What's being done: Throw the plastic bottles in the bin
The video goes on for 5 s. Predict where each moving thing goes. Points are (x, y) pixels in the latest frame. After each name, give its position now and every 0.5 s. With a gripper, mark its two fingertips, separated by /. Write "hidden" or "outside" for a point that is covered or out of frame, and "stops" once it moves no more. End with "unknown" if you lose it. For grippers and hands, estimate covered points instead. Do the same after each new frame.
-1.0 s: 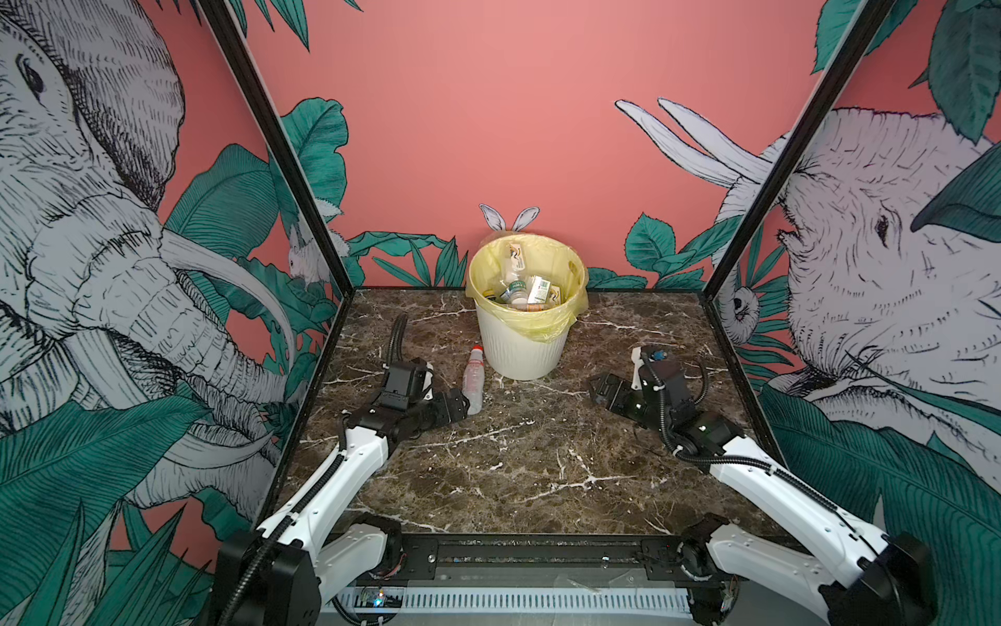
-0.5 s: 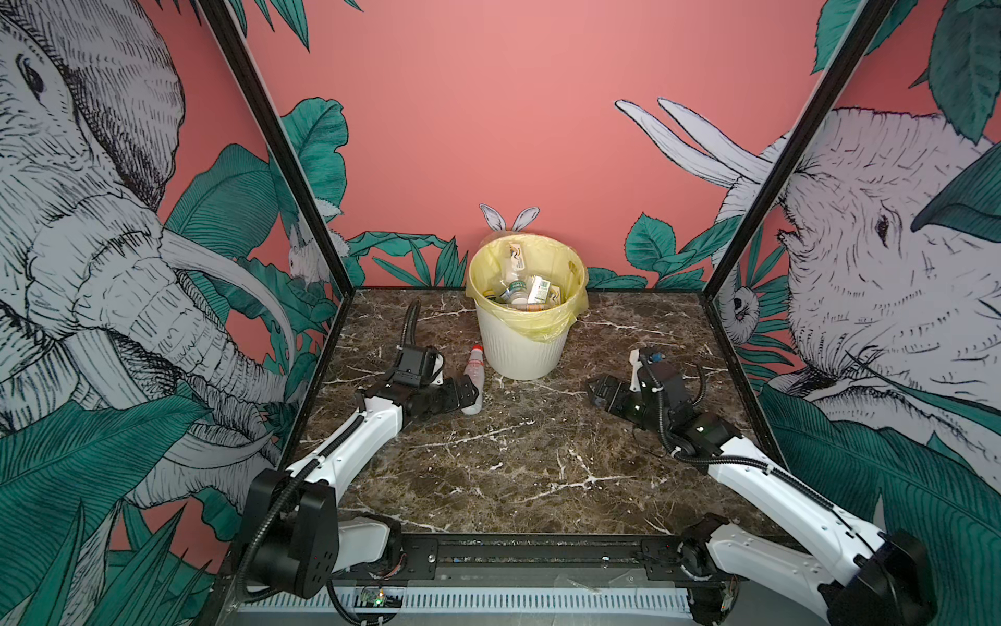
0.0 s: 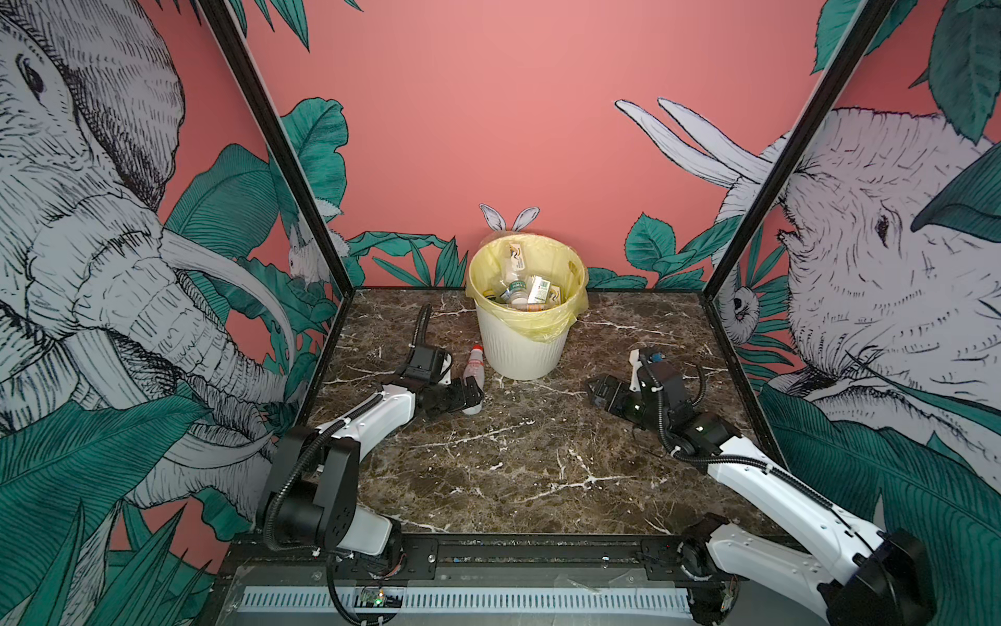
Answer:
plastic bottle with red cap: (474, 380) (474, 380) (473, 380) (469, 380) (464, 376) (461, 364) (456, 351) (454, 329) (474, 290) (546, 296) (549, 296)
robot's left gripper: (453, 407)/(482, 396) (457, 405)/(484, 395) (463, 404)/(483, 397) (462, 407)/(478, 402) (455, 407)/(471, 402) (453, 397)/(468, 392) (449, 384)/(465, 379) (443, 371)/(460, 368) (465, 320)/(482, 316) (501, 289)/(534, 278) (443, 286)/(480, 276)

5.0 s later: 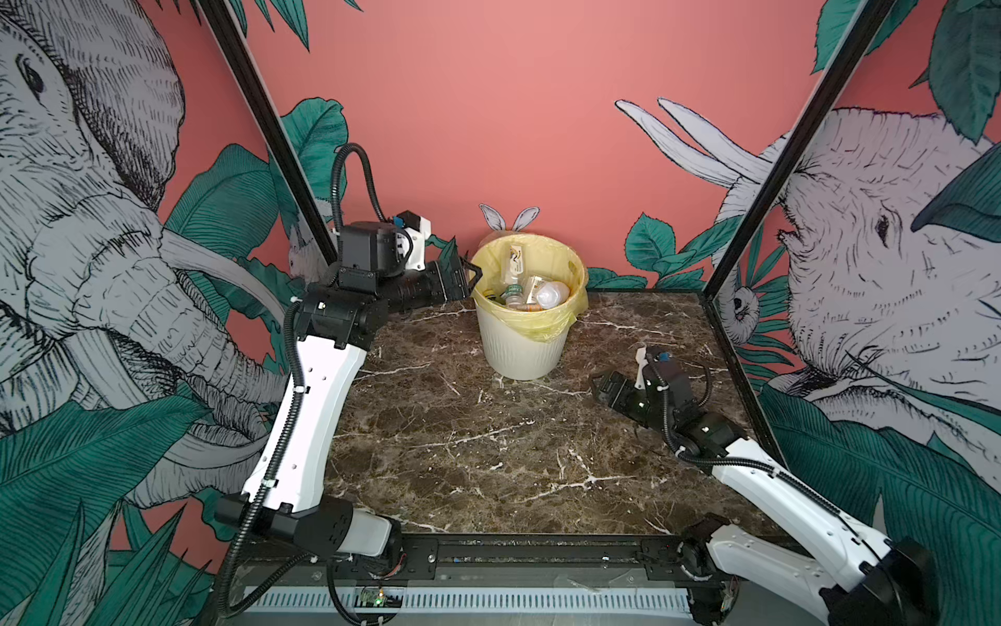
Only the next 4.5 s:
robot's left gripper: (444, 282)/(480, 272) (427, 338)/(466, 333) (407, 363)/(448, 362) (391, 373)/(432, 375) (381, 373)/(420, 373) (391, 372)/(428, 374) stops
robot's right gripper: (591, 378)/(618, 394) (597, 373)/(628, 387) (619, 380)/(657, 389) (631, 382)/(672, 388) (637, 390)/(678, 394) (642, 393)/(685, 397) (639, 386)/(681, 386) (652, 378)/(692, 381) (661, 374)/(700, 381) (658, 373)/(696, 379)

